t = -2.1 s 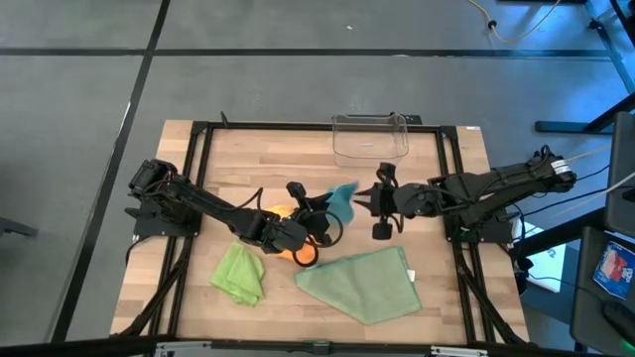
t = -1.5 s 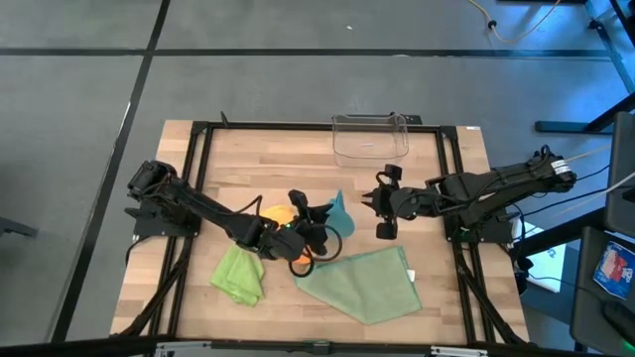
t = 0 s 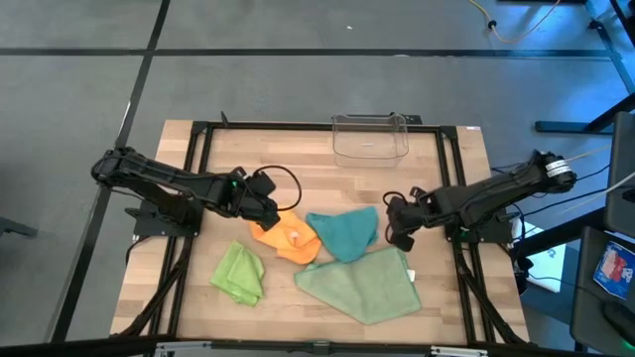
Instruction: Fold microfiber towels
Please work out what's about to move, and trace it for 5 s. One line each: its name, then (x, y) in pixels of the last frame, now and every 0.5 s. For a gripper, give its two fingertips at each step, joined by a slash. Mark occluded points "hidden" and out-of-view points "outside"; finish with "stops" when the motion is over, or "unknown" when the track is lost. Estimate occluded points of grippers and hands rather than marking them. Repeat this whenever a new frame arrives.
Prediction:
teal microfiber towel: (345, 231) (345, 231) (345, 231) (345, 231) (345, 231) (345, 231) (345, 231) (346, 232) (346, 232) (346, 214) (346, 183)
robot's left gripper: (263, 188)/(272, 200) (268, 191)/(276, 203) (269, 192)/(278, 203) (269, 191)/(278, 203) (269, 191)/(278, 203) (269, 191)/(278, 203) (270, 190)/(279, 201) (270, 190)/(279, 201) (271, 190)/(279, 201) (276, 191)/(285, 202) (278, 188)/(287, 199)
robot's right gripper: (396, 224)/(397, 221) (380, 239)/(381, 236) (378, 239)/(380, 236) (375, 236)/(377, 230) (373, 236)/(377, 228) (376, 240)/(381, 230) (372, 243)/(376, 234) (375, 248)/(377, 240) (375, 241)/(376, 241) (363, 207)/(363, 206) (357, 185)/(357, 184)

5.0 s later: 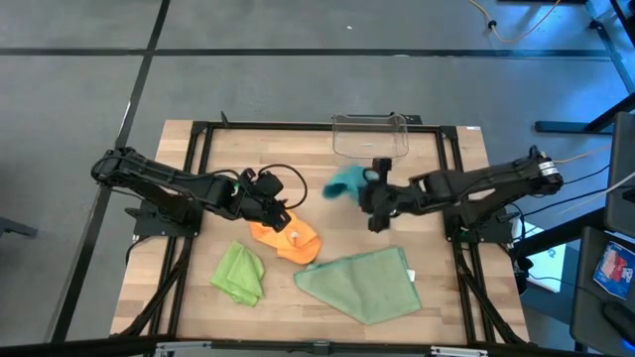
teal microfiber towel: (346, 183) (349, 208) (349, 198) (346, 198) (348, 193) (349, 189) (349, 189) (349, 192) (347, 197) (337, 203) (323, 206)
robot's left gripper: (278, 188)/(287, 199) (279, 186)/(288, 197) (289, 179)/(299, 189) (333, 181)/(339, 196) (341, 187)/(346, 203) (347, 195)/(351, 210) (343, 192)/(346, 202) (336, 202)/(336, 202) (333, 194)/(333, 194) (330, 210)/(330, 211) (320, 200)/(321, 205)
robot's right gripper: (357, 185)/(357, 184) (366, 173)/(366, 173) (364, 178)/(364, 178) (358, 175)/(358, 175) (359, 168)/(359, 167) (359, 169)/(359, 169) (359, 169)/(359, 169) (361, 172)/(362, 169) (366, 172)/(366, 170) (371, 171)/(371, 170) (375, 173)/(375, 172)

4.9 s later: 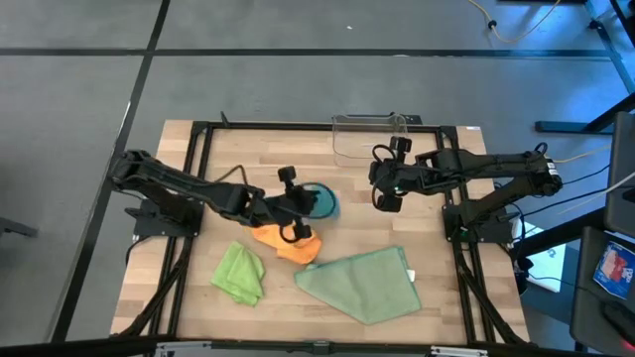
teal microfiber towel: (322, 202) (324, 222) (326, 231) (330, 245) (330, 245) (330, 245) (331, 243) (331, 241) (332, 234) (337, 210) (341, 185)
robot's left gripper: (320, 194)/(321, 197) (322, 210)/(322, 221) (321, 210)/(322, 221) (321, 206)/(322, 218) (321, 206)/(322, 218) (320, 207)/(321, 218) (320, 207)/(321, 218) (320, 207)/(321, 218) (320, 207)/(321, 218) (325, 202)/(326, 214) (337, 206)/(339, 218)
robot's right gripper: (375, 171)/(376, 170) (368, 192)/(368, 190) (354, 211)/(354, 211) (362, 227)/(362, 226) (356, 240)/(355, 228) (357, 262)/(354, 249) (349, 265)/(347, 254) (346, 259)/(346, 256) (363, 219)/(363, 219) (364, 177)/(364, 177) (356, 153)/(356, 153)

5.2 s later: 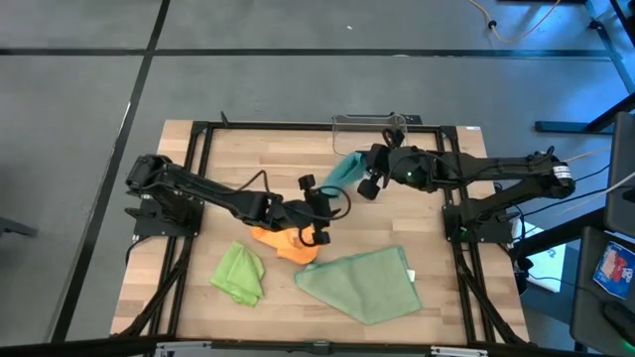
teal microfiber towel: (343, 176) (345, 176) (347, 178) (349, 177) (350, 176) (351, 176) (350, 177) (350, 177) (348, 184) (343, 196) (338, 199)
robot's left gripper: (338, 197)/(341, 208) (348, 195)/(353, 205) (348, 189)/(353, 199) (345, 187)/(350, 196) (347, 183)/(353, 191) (345, 185)/(351, 194) (348, 186)/(352, 192) (351, 191)/(351, 191) (346, 190)/(346, 190) (334, 182)/(334, 182) (329, 171)/(329, 171)
robot's right gripper: (355, 153)/(355, 153) (355, 153)/(355, 153) (356, 154)/(356, 154) (356, 154)/(356, 154) (356, 154)/(356, 154) (356, 154)/(356, 154) (356, 154)/(356, 154) (356, 155)/(356, 155) (356, 157)/(357, 155) (367, 191)/(368, 187) (351, 221)/(351, 216)

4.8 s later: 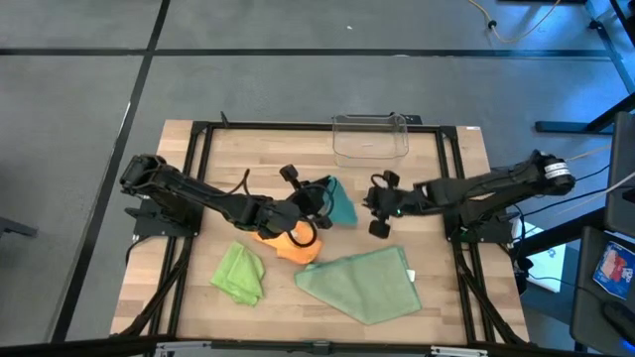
teal microfiber towel: (338, 203) (338, 194) (340, 187) (340, 184) (335, 187) (329, 190) (324, 193) (327, 195) (328, 198) (328, 200) (334, 197)
robot's left gripper: (330, 177)/(330, 177) (328, 165)/(328, 165) (335, 158)/(335, 158) (331, 155)/(331, 155) (332, 156)/(332, 156) (327, 161)/(327, 161) (327, 163)/(327, 163) (327, 166)/(327, 166) stops
robot's right gripper: (362, 207)/(363, 202) (352, 237)/(351, 232) (335, 234)/(335, 220) (333, 216)/(339, 200) (334, 204)/(343, 191) (332, 202)/(338, 192) (334, 202)/(338, 191) (338, 198)/(341, 187) (337, 198)/(339, 189) (337, 197)/(339, 188) (345, 182)/(345, 182)

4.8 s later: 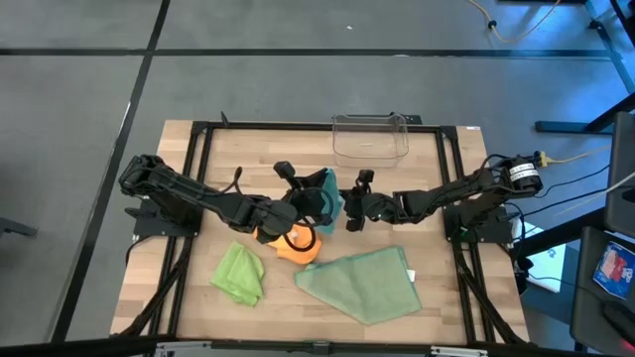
teal microfiber towel: (328, 201) (341, 190) (350, 185) (352, 192) (355, 199) (361, 205) (371, 208) (375, 211) stops
robot's left gripper: (327, 170)/(327, 170) (322, 164)/(322, 164) (321, 146)/(321, 146) (319, 147)/(319, 147) (326, 174)/(326, 174) (332, 189)/(332, 189) (332, 199)/(332, 199) (333, 203)/(333, 203) (336, 198)/(336, 198) (335, 207)/(335, 207) (328, 201)/(328, 201)
robot's right gripper: (338, 192)/(339, 190) (359, 171)/(359, 171) (384, 155)/(384, 155) (381, 169)/(381, 169) (391, 167)/(391, 166) (400, 183)/(400, 183) (418, 197)/(418, 196) (430, 207)/(430, 207) (431, 202)/(431, 202) (436, 205)/(436, 205) (423, 195)/(423, 195)

